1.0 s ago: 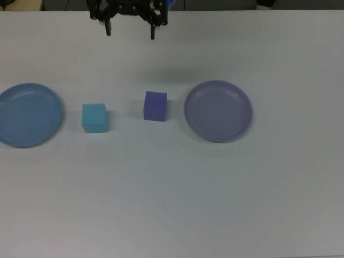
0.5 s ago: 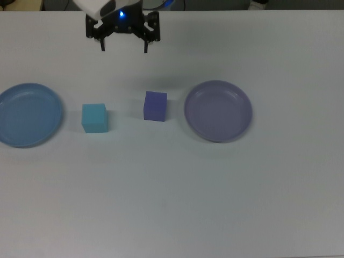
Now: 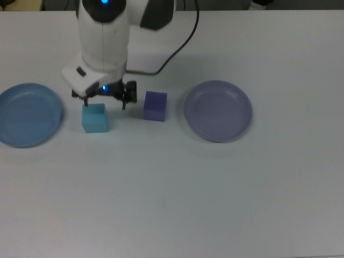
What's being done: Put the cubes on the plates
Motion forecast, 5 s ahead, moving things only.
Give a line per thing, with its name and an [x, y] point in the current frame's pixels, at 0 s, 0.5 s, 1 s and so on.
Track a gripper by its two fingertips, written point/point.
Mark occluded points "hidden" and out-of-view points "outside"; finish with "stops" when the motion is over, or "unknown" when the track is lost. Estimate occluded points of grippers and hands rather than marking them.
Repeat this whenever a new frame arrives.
light blue cube: [95, 118] [93, 118] [91, 121] [67, 121] [21, 105] stops
gripper: [89, 103]/[123, 106] [72, 113]/[104, 119] [80, 113]/[106, 117] [55, 113]/[76, 118] [15, 98]/[36, 105] [14, 94]/[46, 103] [117, 98]/[149, 103] [137, 99]/[167, 105] [136, 98]/[166, 105] [129, 93]/[159, 101] [144, 98]/[173, 104]

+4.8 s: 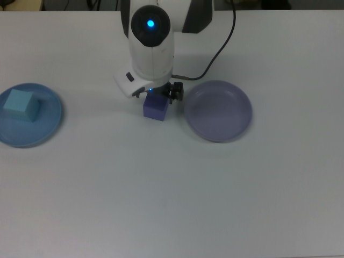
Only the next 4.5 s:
purple cube: [156, 105] [154, 106] [174, 99] [197, 102] [204, 108] stops
gripper: [141, 96]/[171, 101] [144, 101]/[167, 105] [163, 94]/[182, 96] [191, 94]/[213, 95] [194, 95]/[227, 95] [130, 52]/[168, 56] [94, 31]/[134, 37] [98, 32]/[138, 37] [103, 34]/[143, 37] [103, 34]/[143, 37]

